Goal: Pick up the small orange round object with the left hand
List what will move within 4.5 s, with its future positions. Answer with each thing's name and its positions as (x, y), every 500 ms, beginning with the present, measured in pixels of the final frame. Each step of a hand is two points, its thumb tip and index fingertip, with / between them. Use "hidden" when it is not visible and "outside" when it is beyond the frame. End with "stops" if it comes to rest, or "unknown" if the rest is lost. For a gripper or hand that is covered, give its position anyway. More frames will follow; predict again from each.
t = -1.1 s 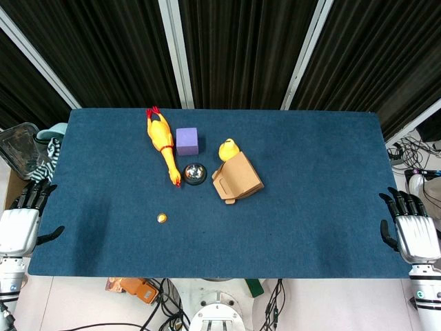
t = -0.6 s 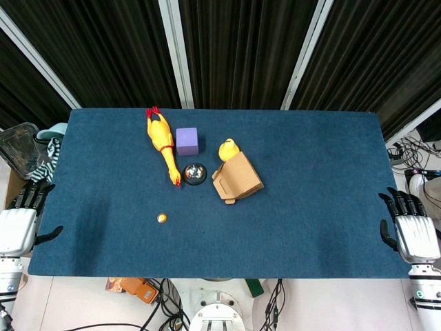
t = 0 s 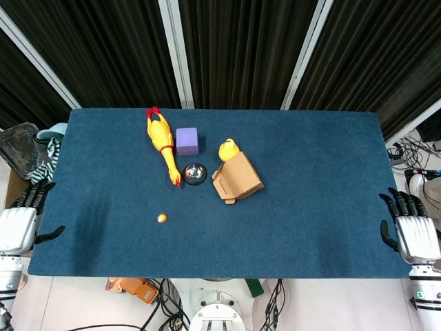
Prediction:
small orange round cap: (162, 218) (162, 218) (162, 218) (162, 218) (162, 218) (162, 218) (162, 218) (162, 217) (158, 205) (150, 179)
left hand: (64, 227)/(54, 183) (85, 225)/(83, 182) (110, 229)/(112, 191) (132, 234)/(136, 201) (151, 232)/(155, 206) (157, 229)/(161, 208) (161, 226)/(164, 210) (162, 222)/(164, 212) (159, 211)/(161, 200) (151, 185)/(154, 174)

